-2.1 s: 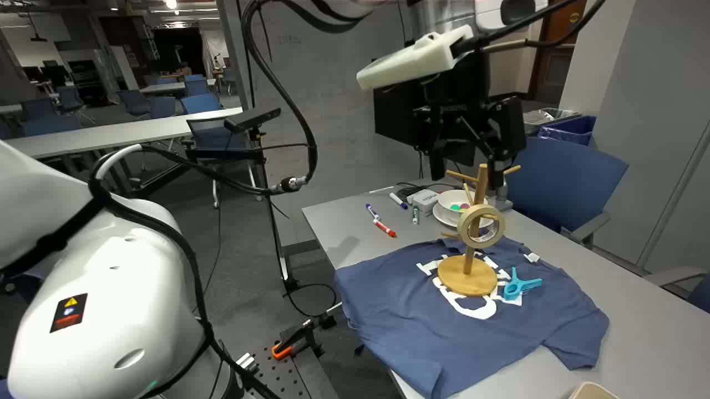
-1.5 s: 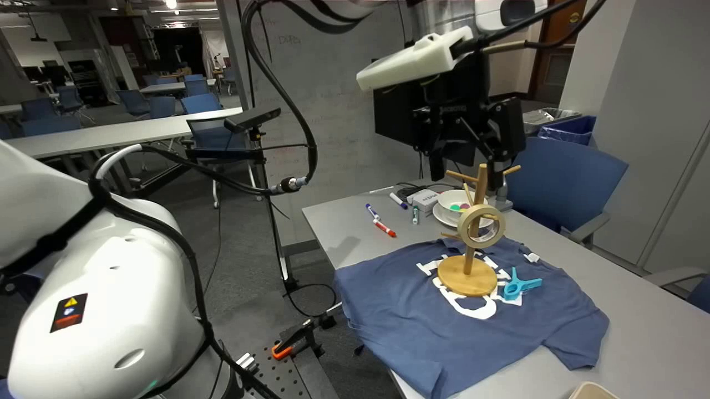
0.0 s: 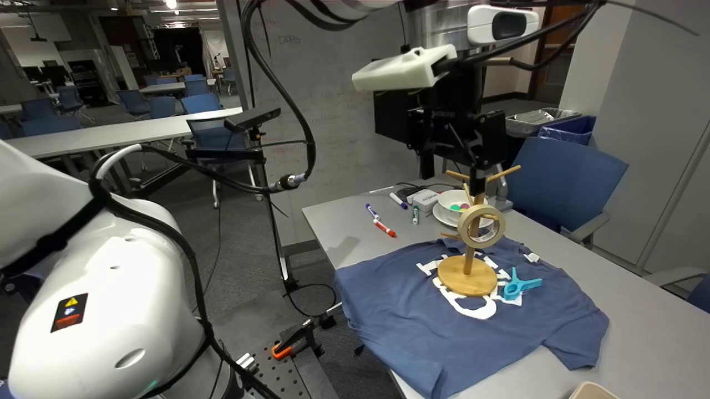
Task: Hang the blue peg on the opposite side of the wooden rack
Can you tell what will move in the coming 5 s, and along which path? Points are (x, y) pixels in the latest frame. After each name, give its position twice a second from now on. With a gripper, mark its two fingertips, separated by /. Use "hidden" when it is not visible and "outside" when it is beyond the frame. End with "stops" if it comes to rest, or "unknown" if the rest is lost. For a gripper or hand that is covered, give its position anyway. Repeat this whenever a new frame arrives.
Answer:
gripper: (479, 193)/(432, 179) (478, 193)/(432, 179) (473, 192)/(434, 175) (469, 194)/(434, 174) (469, 194)/(434, 174) (488, 167)/(451, 151) (514, 135)/(481, 125) (519, 142)/(485, 131) (521, 203)/(490, 183) (497, 262)/(472, 236) (493, 269)/(469, 243)

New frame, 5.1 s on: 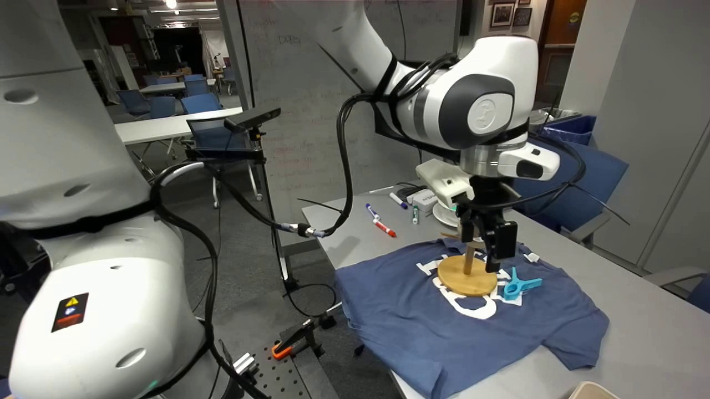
gripper: (493, 270)/(469, 243) (496, 294)/(477, 263) (492, 300)/(475, 269) (494, 306)/(477, 274) (499, 318)/(482, 287) (520, 311)/(501, 282) (534, 308)/(513, 279) (534, 309)/(512, 282) (534, 305)/(514, 281) (529, 289)/(508, 265) (527, 291)/(507, 268)

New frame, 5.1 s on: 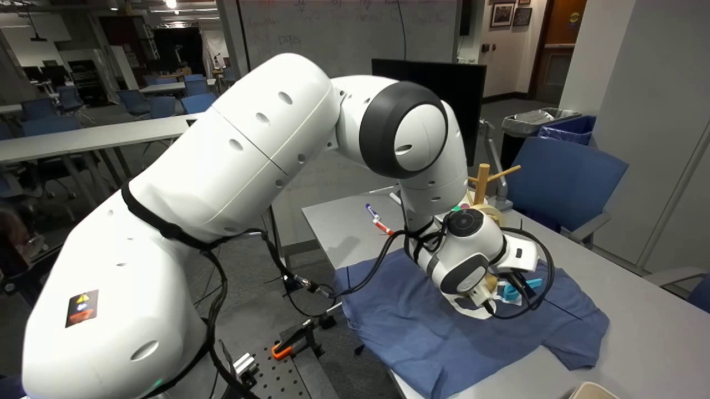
blue peg: (519, 286) (520, 287) (523, 287) (529, 288) (530, 291) (504, 296) (457, 294) (427, 285) (421, 276) (415, 269) (418, 269)
gripper: (527, 292)/(507, 268) (522, 297)/(505, 275) (519, 293)/(509, 282) (525, 293)/(515, 281) (531, 299)/(520, 287) (510, 306)/(499, 292) (448, 299)/(441, 285) (424, 290)/(418, 277) (421, 282)/(414, 269) (408, 270)/(401, 258) (418, 273)/(409, 263)

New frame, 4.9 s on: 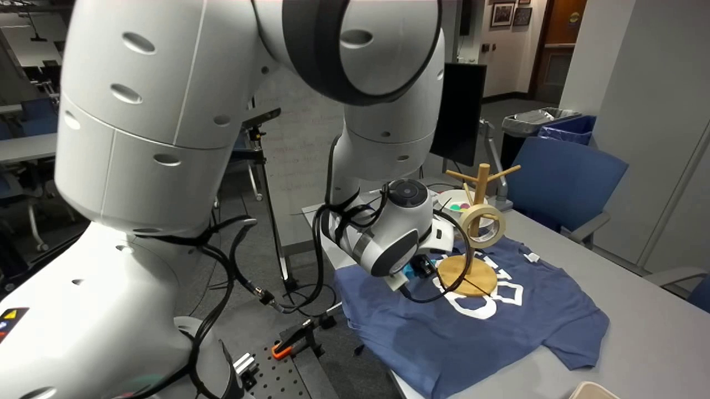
blue peg: (417, 268) (427, 277) (428, 283) (426, 288) stops
gripper: (417, 272)/(408, 261) (425, 282)/(414, 272) (437, 292)/(416, 277) (433, 289)/(405, 270) (433, 284)/(405, 265) (439, 284)/(410, 266) (449, 278)/(417, 268) (446, 278)/(413, 272) (439, 280)/(408, 276) (439, 288)/(408, 283) (436, 293)/(414, 290)

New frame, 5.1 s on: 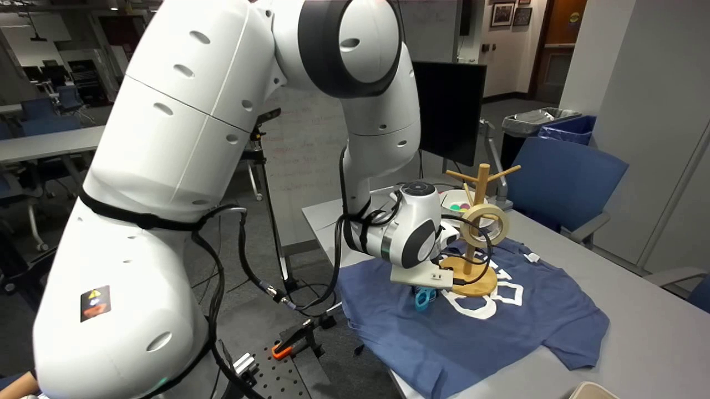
blue peg: (425, 293) (421, 287) (419, 280) (423, 257) (427, 237) (427, 232) (429, 223) (434, 223) (441, 226) (445, 228) (453, 250)
gripper: (435, 293)/(415, 290) (435, 292)/(415, 289) (429, 279)/(409, 279) (434, 262)/(414, 266) (436, 233)/(417, 240) (432, 228)/(414, 237) (434, 213)/(417, 223) (440, 214)/(424, 225) (446, 219)/(430, 230) (451, 220)/(435, 230) (456, 221)/(432, 233)

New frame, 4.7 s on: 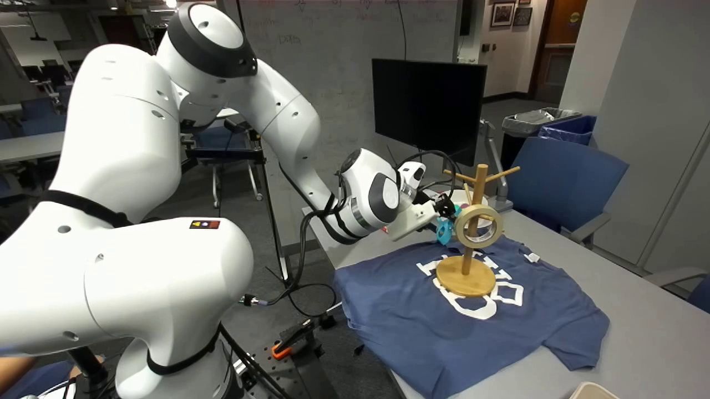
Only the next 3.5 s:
blue peg: (446, 228) (456, 259) stops
gripper: (453, 221)/(436, 230) (456, 222)/(430, 234) (454, 222)/(428, 234) (441, 219)/(414, 230) (433, 215)/(404, 223) (427, 211)/(396, 219) (426, 205)/(395, 211) (426, 205)/(395, 211)

